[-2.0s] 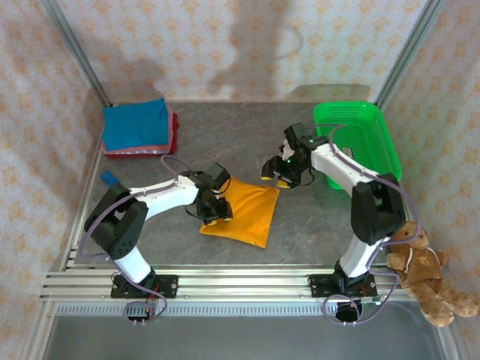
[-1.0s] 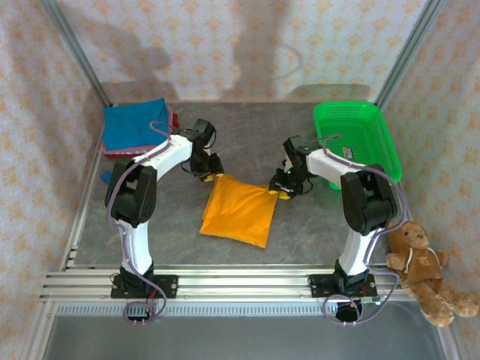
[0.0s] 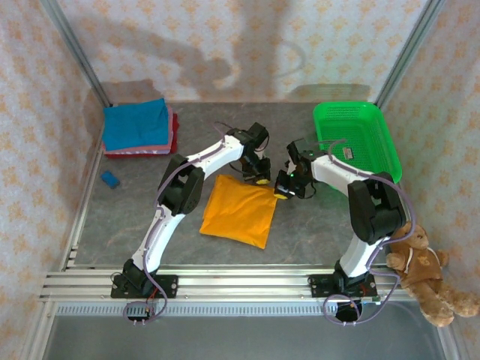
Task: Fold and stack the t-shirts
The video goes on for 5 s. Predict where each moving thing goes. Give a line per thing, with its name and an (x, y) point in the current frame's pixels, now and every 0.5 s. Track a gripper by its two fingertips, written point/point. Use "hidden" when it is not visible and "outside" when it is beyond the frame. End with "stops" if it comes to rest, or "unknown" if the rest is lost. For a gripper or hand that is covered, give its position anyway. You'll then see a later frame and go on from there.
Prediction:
folded orange t-shirt: (239, 211) (241, 212) (244, 212) (245, 212) (245, 212) (246, 213) (248, 213) (243, 203) (222, 173) (196, 144) (181, 118)
robot's left gripper: (266, 183)/(267, 182) (265, 191)/(266, 191) (264, 193)/(267, 192) (228, 172)/(239, 169) (209, 205)/(226, 201) (216, 208)/(232, 206) (230, 208)/(231, 208) (227, 195)/(228, 195) (211, 157)/(211, 157) (188, 123)/(189, 123) (165, 104)/(166, 103)
robot's right gripper: (277, 195)/(277, 195) (276, 189)/(276, 189) (277, 192)/(277, 192) (277, 192)/(277, 192) (277, 192)/(277, 192) (276, 192)/(276, 192) (276, 192)/(276, 192) (276, 185)/(288, 191) (285, 183)/(298, 189) (283, 179)/(299, 187) (281, 169)/(300, 177)

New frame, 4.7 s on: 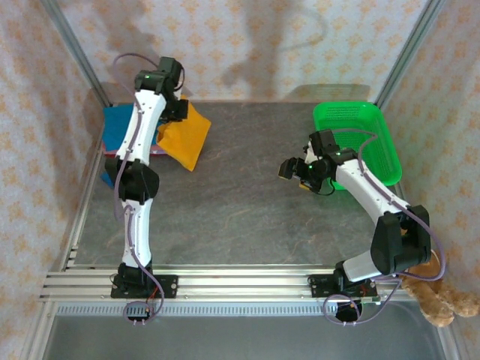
folded orange t-shirt: (185, 133) (179, 108) (163, 101) (158, 101) (148, 103) (144, 108) (140, 113) (138, 117) (135, 121) stops
robot's left gripper: (175, 119)/(176, 119) (167, 95)/(168, 95) (152, 90)/(153, 90) (150, 90)/(151, 90) (140, 92)/(140, 92) (134, 102)/(134, 102) (121, 101)/(122, 101) (117, 108)/(121, 108) (88, 107)/(108, 108) (82, 100)/(111, 107) (110, 126)/(142, 128)
robot's right gripper: (282, 176)/(300, 184) (282, 170)/(301, 178) (282, 171)/(302, 179) (280, 170)/(302, 178) (278, 169)/(300, 177) (276, 166)/(299, 174) (275, 165)/(298, 172) (274, 164)/(298, 172) (274, 162)/(298, 169) (281, 156)/(307, 163) (300, 163)/(328, 164)

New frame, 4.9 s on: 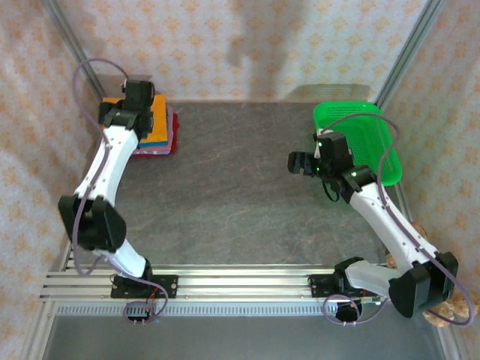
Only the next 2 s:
robot's left gripper: (106, 114)/(137, 119) (135, 171)/(163, 169) (137, 173)/(164, 170) (139, 178)/(165, 174) (136, 165)/(163, 160)
robot's right gripper: (294, 159)/(322, 160) (314, 173)/(343, 176) (319, 173)/(346, 177) (327, 165)/(354, 170) (324, 158)/(351, 163)

